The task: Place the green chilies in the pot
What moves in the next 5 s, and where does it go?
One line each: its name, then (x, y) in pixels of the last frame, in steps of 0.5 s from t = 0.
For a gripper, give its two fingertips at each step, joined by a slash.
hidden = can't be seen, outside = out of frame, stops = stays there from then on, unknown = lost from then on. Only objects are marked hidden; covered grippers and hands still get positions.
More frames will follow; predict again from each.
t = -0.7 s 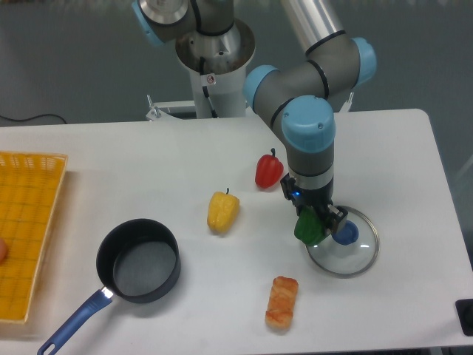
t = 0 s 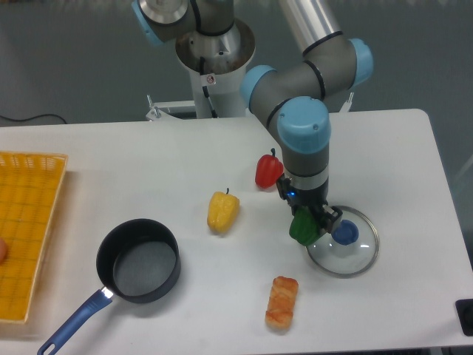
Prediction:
green bell pepper: (305, 226) (264, 225) (217, 226) (171, 232) (163, 244) (155, 257) (147, 265) (140, 267) stops
gripper: (322, 229)/(305, 216) (289, 223)/(272, 210) (231, 228)/(214, 216) (185, 233)/(168, 221) (165, 249)/(149, 237) (166, 262)/(149, 251) (169, 267)/(139, 249) (174, 265)/(143, 247) (184, 269)/(154, 249) (218, 273)/(189, 249) (255, 268)/(226, 241)

